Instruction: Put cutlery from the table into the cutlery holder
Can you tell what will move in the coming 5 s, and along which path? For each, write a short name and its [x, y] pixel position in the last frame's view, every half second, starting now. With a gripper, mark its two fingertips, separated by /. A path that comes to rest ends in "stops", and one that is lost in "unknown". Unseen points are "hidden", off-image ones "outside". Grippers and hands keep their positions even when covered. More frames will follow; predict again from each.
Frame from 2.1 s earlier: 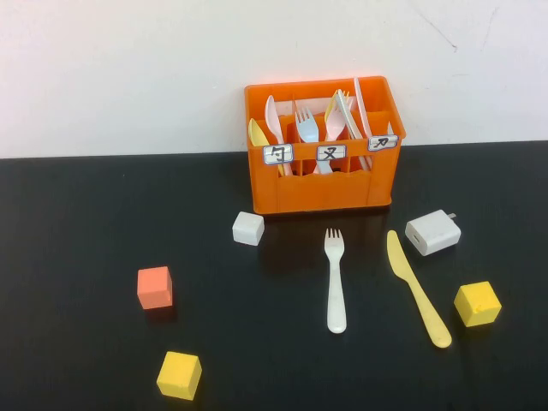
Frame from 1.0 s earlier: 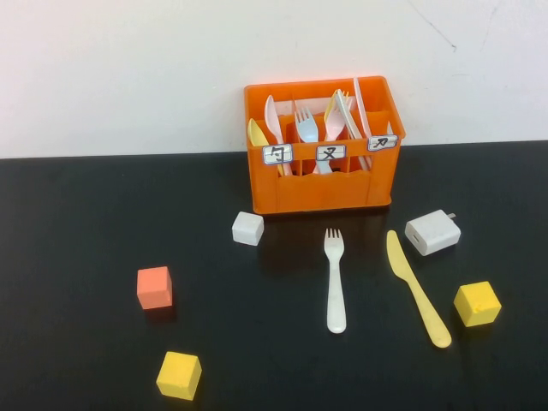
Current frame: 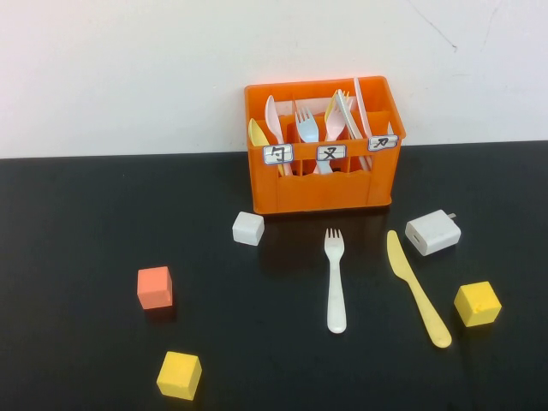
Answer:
robot's left gripper: outside outside outside outside outside outside [27, 251]/[27, 251] [90, 343]/[90, 343] [94, 370]/[94, 370] [150, 377]/[150, 377] [165, 364]/[165, 364]
robot's right gripper: outside outside outside outside outside outside outside [458, 270]/[458, 270] [433, 272]/[434, 271] [406, 296]/[424, 277] [405, 301]/[424, 283]

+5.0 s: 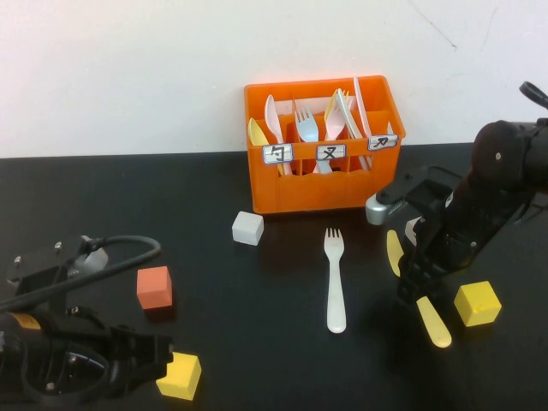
yellow plastic knife: [418, 289] [418, 289] [408, 289] [398, 289] [385, 274] [375, 239] [380, 138] [385, 36] [376, 43] [367, 50] [364, 66]
yellow cube: [478, 304] [478, 304] [481, 299] [485, 294] stops
robot's left gripper: [165, 364]/[165, 364] [172, 355]/[172, 355] [175, 354]/[175, 354] [180, 352]/[180, 352] [180, 351]/[180, 351] [180, 351]/[180, 351] [180, 351]/[180, 351] [183, 350]/[183, 350] stops
robot's right gripper: [405, 301]/[424, 283] [406, 307]/[421, 288] [402, 311]/[413, 296] [397, 301]/[402, 296] [389, 281]/[394, 276] [364, 239]/[370, 235] [361, 124]/[368, 119] [377, 20]/[387, 16] [371, 53]/[380, 51] [362, 56]/[370, 54] [346, 86]/[371, 77]

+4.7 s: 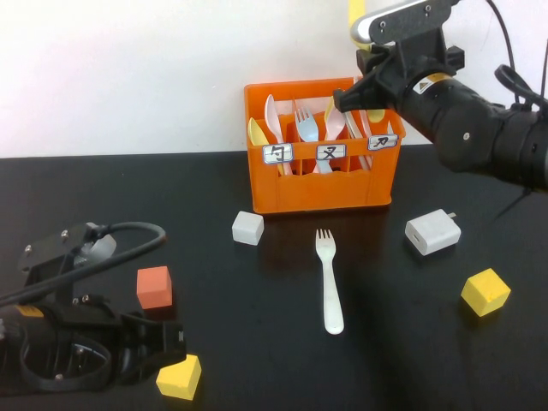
yellow plastic knife: [364, 53] [364, 75] [364, 98] [364, 120] stops
white plastic fork: [330, 283] [330, 283] [330, 283] [330, 283] [331, 283] [332, 283] [333, 283] [342, 283] [345, 289] [323, 223] [302, 157]
robot's left gripper: [185, 348]/[185, 348] [187, 345]/[187, 345] [190, 330]/[190, 330] [191, 315]/[191, 315] [191, 314]/[191, 314] [190, 305]/[190, 305] [189, 303]/[189, 303] [189, 303]/[189, 303] [187, 298]/[187, 298] [184, 296]/[184, 296] [185, 306]/[185, 306]
robot's right gripper: [361, 59]/[370, 56] [341, 86]/[367, 74] [320, 146]/[321, 146] [352, 269]/[352, 268] [313, 281]/[348, 262] [314, 293]/[347, 270] [323, 302]/[354, 277] [338, 294]/[346, 287] [340, 294]/[348, 287] [318, 279]/[327, 272] [303, 188]/[311, 181]

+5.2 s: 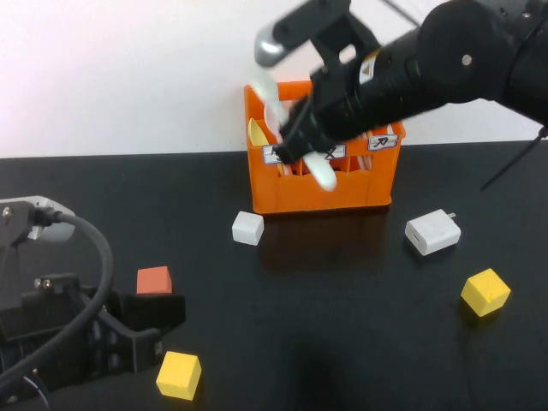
white plastic fork: [293, 130] [268, 51] [295, 53] [305, 98] [316, 143] stops
robot's left gripper: [185, 308]/[185, 308] [185, 309]/[185, 309] [185, 309]/[185, 309] [185, 309]/[185, 309] [185, 310]/[185, 310] [157, 254]/[157, 254] [45, 208]/[45, 208] [6, 339]/[6, 339] outside outside outside
robot's right gripper: [286, 132]/[295, 125] [258, 47]/[268, 39] [286, 53]/[296, 48] [295, 84]/[305, 80] [292, 125]/[313, 112] [317, 55]/[319, 53] outside outside outside outside outside

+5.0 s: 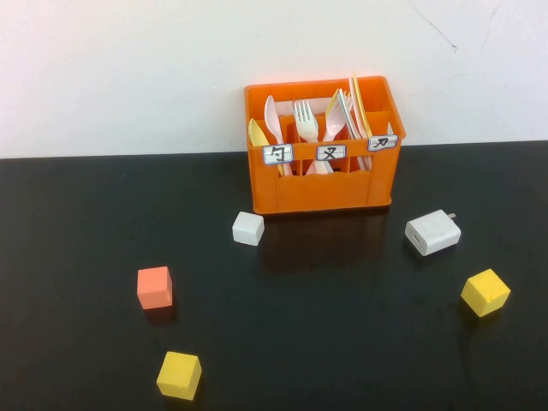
robot's left gripper: outside outside [4, 408]/[4, 408] outside stops

